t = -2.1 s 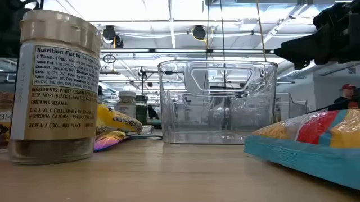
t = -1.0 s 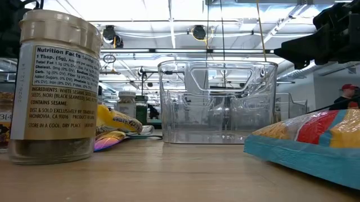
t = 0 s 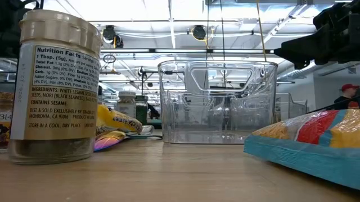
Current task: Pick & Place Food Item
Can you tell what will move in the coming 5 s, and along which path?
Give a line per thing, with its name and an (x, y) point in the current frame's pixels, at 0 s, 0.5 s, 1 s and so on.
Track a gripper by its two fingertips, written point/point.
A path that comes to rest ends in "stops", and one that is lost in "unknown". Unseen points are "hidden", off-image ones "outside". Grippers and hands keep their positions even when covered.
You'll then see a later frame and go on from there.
green ramen packet: hidden hidden hidden hidden hidden hidden hidden hidden hidden (320, 79) (286, 47)
robot's right gripper: (282, 50)/(275, 55) (282, 50)/(275, 55) (282, 50)/(275, 55) (281, 47)/(275, 57) outside (327, 28)/(299, 53) (324, 114)/(311, 122) (329, 125)/(319, 131) (320, 110)/(319, 110) (308, 34)/(308, 34) (282, 22)/(282, 22)

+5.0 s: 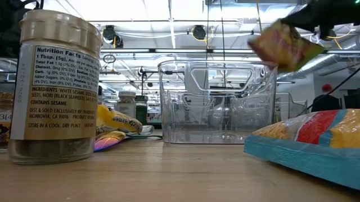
green ramen packet: (286, 47) (278, 51) (270, 54) (263, 58) (277, 104) (287, 112) (288, 114) stops
robot's right gripper: (282, 22)/(282, 22) (285, 21)/(285, 21) (250, 9)/(250, 9) (246, 44)/(246, 44) (264, 86)/(264, 86) (276, 94)/(276, 94) (277, 97)/(279, 93) (263, 72)/(269, 61) (225, 28)/(227, 37) outside outside/(350, 55)

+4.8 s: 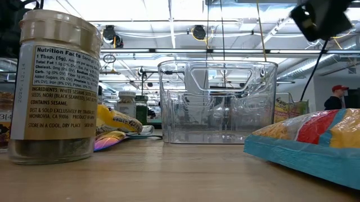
blue ramen packet: (322, 144) (322, 144) (323, 132) (327, 133) (330, 132) (335, 125) (333, 72) (286, 30) (284, 48) (279, 75) (274, 101)
robot's right gripper: outside/(325, 35) outside outside outside outside outside (359, 6)/(359, 6) (278, 17)/(278, 17) (273, 40)/(273, 40) (273, 88)/(273, 88) (264, 93)/(264, 93)

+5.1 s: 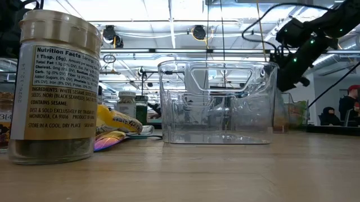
blue ramen packet: (273, 107) (277, 110) (281, 113) (283, 115) stops
robot's left gripper: (95, 56)/(88, 46) (95, 56)/(88, 46) (95, 56)/(88, 46) (95, 56)/(88, 46) (95, 56)/(88, 46) (95, 56)/(88, 46) (95, 56)/(88, 46) (95, 56)/(88, 46) (95, 56)/(88, 46) (95, 56)/(88, 46) (94, 33)/(86, 19)
robot's right gripper: (270, 96)/(270, 96) (279, 103)/(279, 103) (287, 95)/(287, 95) (291, 102)/(291, 101) (284, 100)/(293, 93) (265, 86)/(277, 86) (261, 110)/(268, 109) (251, 90)/(256, 90) (242, 15)/(236, 25) outside outside

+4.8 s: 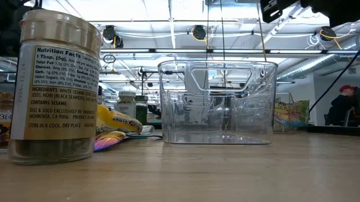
yellow ramen packet: (110, 119) (110, 119) (110, 119) (110, 119) (111, 118) (105, 115) (118, 81) (137, 38) (147, 34) (147, 36) (150, 36)
iridescent spoon: (107, 141) (107, 141) (107, 141) (107, 141) (107, 141) (107, 141) (110, 142) (114, 142) stops
robot's left gripper: (96, 52)/(88, 40) (93, 26)/(84, 9) (102, 38)/(87, 20) (83, 98)/(57, 95) (80, 113)/(59, 118) (57, 112)/(56, 112) (109, 30)/(108, 30) (130, 9)/(130, 8) (138, 17)/(138, 16) stops
robot's right gripper: outside outside outside outside outside outside outside outside outside (151, 7)/(158, 12) (157, 14)/(157, 15)

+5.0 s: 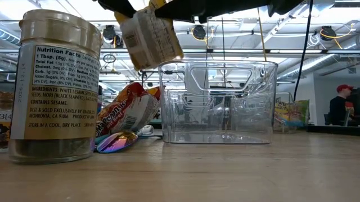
yellow ramen packet: (150, 36) (193, 52) (256, 66) (278, 102) (279, 108) (279, 112) (279, 110) stops
robot's left gripper: (139, 18)/(139, 18) outside (147, 8)/(147, 4) (151, 10)/(152, 6) (151, 11)/(152, 7) (151, 11)/(152, 7) (151, 11)/(152, 7) (151, 11)/(152, 6) (146, 14)/(144, 5) (147, 63)/(141, 61) (146, 97)/(139, 101)
robot's right gripper: (157, 14)/(157, 15) (197, 33)/(197, 33) (256, 51)/(256, 51) (282, 81)/(282, 81) (285, 92)/(285, 92) (288, 100)/(290, 100) (280, 96)/(290, 93) (267, 76)/(282, 74) (258, 54)/(271, 55) stops

